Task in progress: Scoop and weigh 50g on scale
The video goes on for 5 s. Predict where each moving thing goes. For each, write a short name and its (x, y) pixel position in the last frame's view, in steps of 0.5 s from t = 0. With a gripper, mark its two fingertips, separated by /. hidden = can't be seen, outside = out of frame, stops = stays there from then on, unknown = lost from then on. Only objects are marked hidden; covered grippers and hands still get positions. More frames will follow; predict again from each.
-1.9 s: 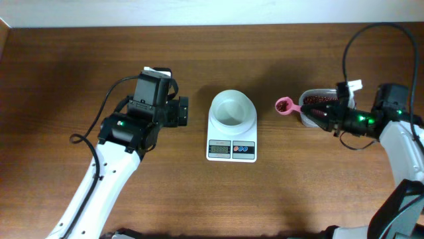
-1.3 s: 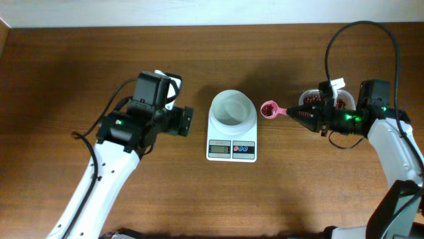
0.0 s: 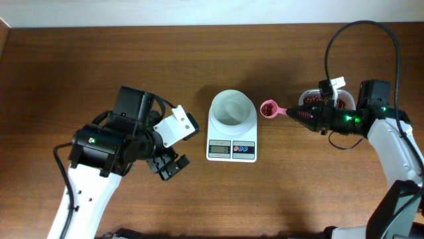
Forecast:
pink measuring scoop: (275, 110) (275, 110) (276, 104) (268, 98) (254, 99) (242, 99) (241, 101) (240, 100) (258, 102) (299, 108) (326, 111)
robot's right gripper: (287, 111)/(287, 112) (287, 111)/(287, 111) (288, 106)/(288, 106) (277, 95)/(278, 95) (254, 97)/(254, 97) (246, 100)/(247, 100) (246, 104)/(247, 104) (240, 106)/(240, 106) (271, 95)/(271, 94) (326, 115)/(326, 115) (328, 114)/(328, 114)

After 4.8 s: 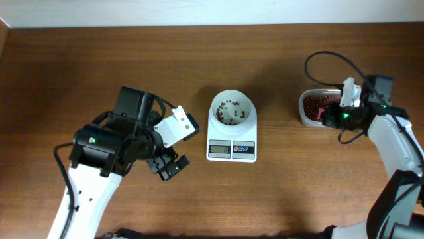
pink measuring scoop: (324, 112) (329, 110) (333, 109) (335, 106) (334, 103) (311, 98) (266, 96) (244, 98) (238, 100) stops
robot's right gripper: (322, 115)/(323, 115) (333, 112)/(333, 112) (337, 111)/(337, 111) (346, 108)/(346, 108) (346, 108)/(346, 108) (323, 101)/(323, 101) (271, 97)/(271, 97) (249, 101)/(249, 101) (246, 102)/(246, 101) (243, 101)/(244, 101) (241, 100)/(241, 100)

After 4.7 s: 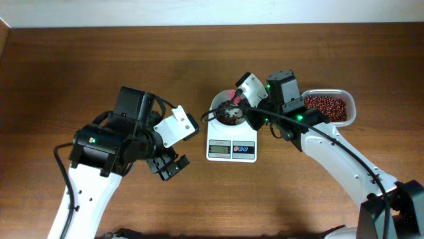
pink measuring scoop: (237, 99) (239, 97) (304, 92) hidden (332, 114) (330, 111) (327, 105) (307, 101) (263, 102) (246, 102) (240, 101)
robot's right gripper: (240, 102)/(241, 102) (245, 104)/(245, 103) (304, 96)/(304, 95) (333, 117)/(333, 117) (331, 115)/(331, 115) (346, 112)/(346, 112) (346, 108)/(346, 108) (314, 105)/(314, 105) (274, 102)/(274, 102) (248, 105)/(248, 105) (241, 104)/(242, 104)

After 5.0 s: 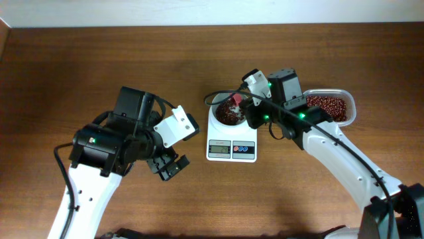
pink measuring scoop: (240, 101) (239, 102) (268, 84) (336, 109) (343, 117) (338, 113) (333, 107) (325, 107) (323, 105) (322, 105) (328, 104)
robot's right gripper: (241, 104)/(242, 104) (241, 106)/(241, 105) (271, 89)/(271, 89) (337, 117)/(337, 117) (343, 123)/(343, 123) (340, 105)/(340, 106) (331, 107)/(331, 107) (323, 107)/(323, 107) (318, 105)/(318, 105) (324, 105)/(325, 105) (324, 105)/(324, 105)

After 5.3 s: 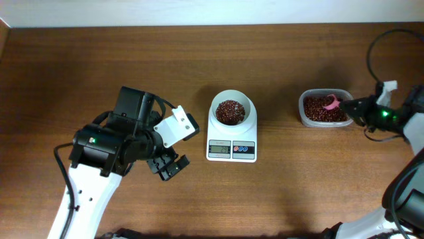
pink measuring scoop: (334, 103) (333, 106) (333, 105) (337, 100) (287, 99) (255, 105) (246, 103) (239, 101) stops
robot's right gripper: (340, 104)/(340, 104) (339, 107)/(339, 107) (338, 109)/(338, 109) (350, 103)/(350, 103) (296, 102)/(296, 102) (267, 105)/(267, 105) (248, 101)/(248, 101) (245, 101)/(246, 101) (243, 102)/(243, 102) (243, 102)/(244, 102) (250, 103)/(250, 103)

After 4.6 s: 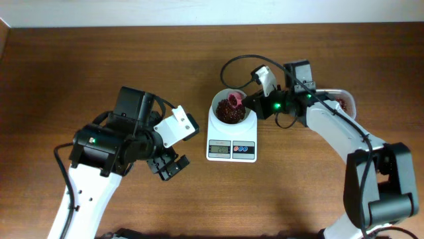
pink measuring scoop: (238, 100) (240, 102) (242, 103) (238, 101) (303, 106) (333, 108) (337, 108) (334, 106) (307, 95) (280, 85) (254, 78)
robot's right gripper: (244, 101)/(244, 101) (251, 103)/(251, 103) (247, 105)/(247, 105) (240, 105)/(241, 105) (322, 95)/(322, 95) (319, 116)/(319, 116) (346, 112)/(346, 112) (348, 108)/(348, 108) (346, 101)/(346, 101) (309, 85)/(309, 85) (265, 80)/(265, 80)

